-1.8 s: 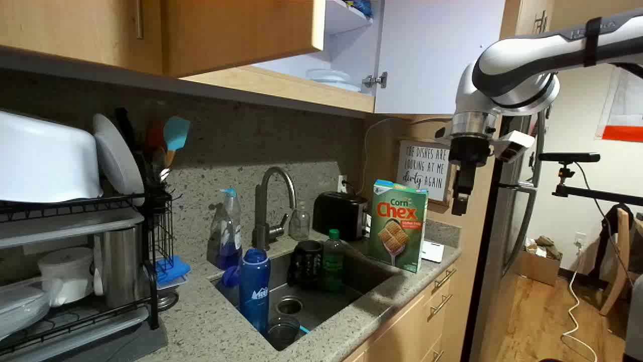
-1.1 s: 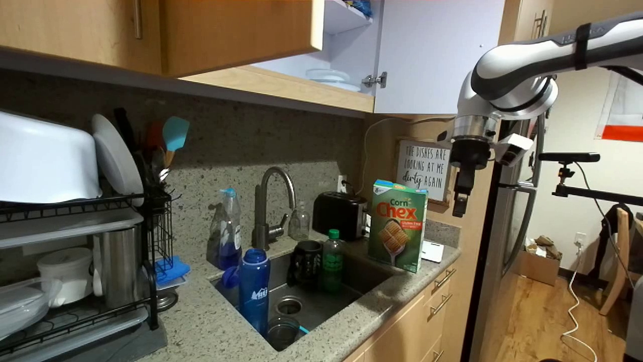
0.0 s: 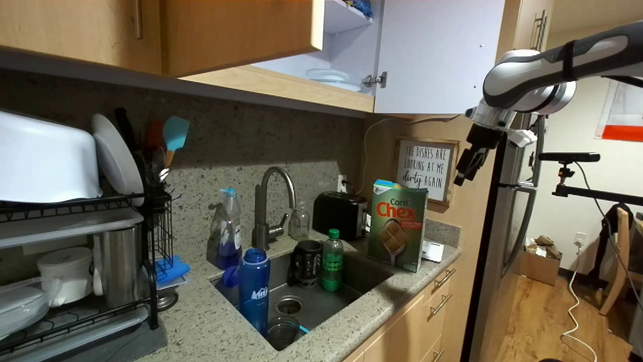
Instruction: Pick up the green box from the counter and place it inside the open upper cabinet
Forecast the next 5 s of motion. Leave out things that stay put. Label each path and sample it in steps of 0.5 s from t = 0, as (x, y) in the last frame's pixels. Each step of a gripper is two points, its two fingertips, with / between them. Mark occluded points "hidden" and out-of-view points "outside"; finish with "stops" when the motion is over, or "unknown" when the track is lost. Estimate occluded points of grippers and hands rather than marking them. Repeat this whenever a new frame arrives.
gripper: (467, 179)/(458, 184) (464, 183)/(454, 189) (448, 183)/(433, 189) (451, 186)/(434, 190) (453, 192)/(435, 194) (438, 184)/(426, 189) (437, 185)/(427, 190) (439, 188)/(429, 193) (437, 190)/(427, 194) (436, 187)/(426, 192) (431, 190)/(420, 194)

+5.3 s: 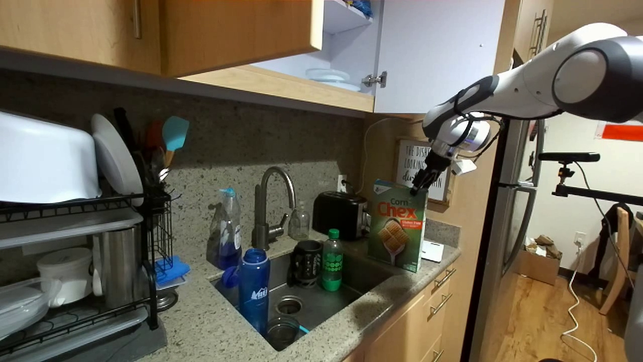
green Corn Chex cereal box: (397, 226) (397, 226) (396, 224) (394, 222) (392, 219) (394, 203) (395, 187) (395, 164) (395, 142) (388, 114) (385, 105)
gripper: (424, 190)/(414, 194) (418, 193)/(411, 196) (415, 194)/(412, 195) (411, 194)/(410, 194) (409, 190)/(408, 191) (413, 174)/(412, 175) (413, 164)/(412, 164) (422, 142)/(421, 142) (424, 122)/(423, 122) (418, 97)/(417, 97) (417, 89)/(416, 90)

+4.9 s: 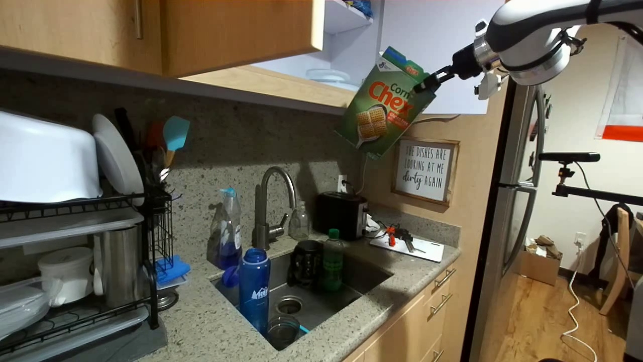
green Corn Chex cereal box: (385, 105) (385, 105) (390, 87) (386, 64) (383, 40) (382, 28) (369, 26) (351, 18) (347, 19) (344, 17) (340, 18)
gripper: (417, 89)/(416, 90) (417, 91)/(416, 92) (420, 70)/(419, 71) (419, 40)/(418, 41) (413, 9)/(412, 11) outside outside outside outside outside outside

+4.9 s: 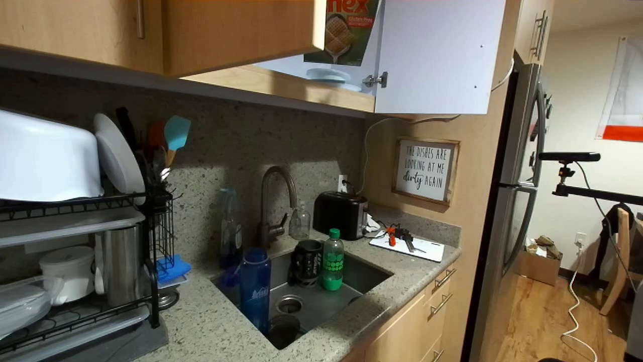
green Corn Chex cereal box: (342, 15) (337, 25) (321, 29) (304, 30) (288, 41) (287, 45) (286, 48) (284, 49) (281, 49) (278, 51) (277, 54)
gripper: outside outside outside outside (297, 5)/(297, 7) (295, 8)/(294, 10) (295, 16)/(295, 18) (293, 17)/(292, 18) (290, 17)/(289, 18) (285, 19)/(285, 21) (284, 16)/(281, 26)

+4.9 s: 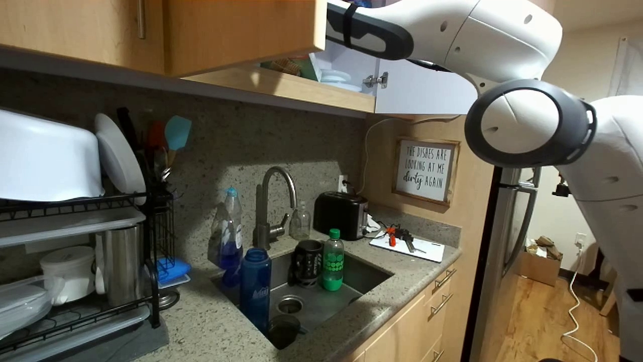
gripper: (284, 18)/(282, 23) (287, 12)/(278, 33) (289, 7)/(277, 33) (290, 1)/(278, 29) (288, 2)/(279, 29) (290, 6)/(282, 33) (291, 9)/(283, 36) (291, 14)/(284, 40) (287, 26)/(283, 51) (288, 27)/(284, 52) (304, 3)/(298, 29)

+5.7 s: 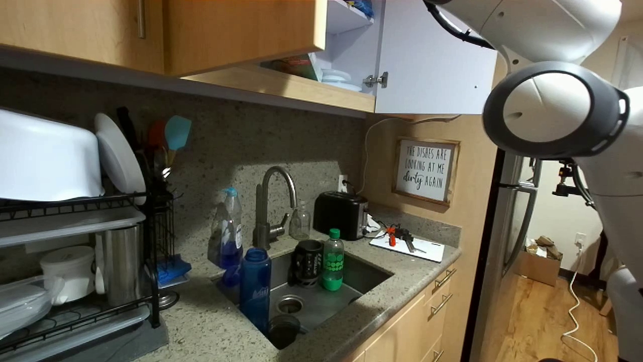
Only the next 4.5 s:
gripper: outside/(310, 16) (315, 9)/(314, 15) (321, 27)/(321, 29) (321, 44)/(320, 45) (312, 53)/(312, 55) (307, 51)/(306, 53) (299, 47)/(299, 49) (294, 51)/(294, 52) (293, 45)/(293, 47) (295, 44)/(294, 45)

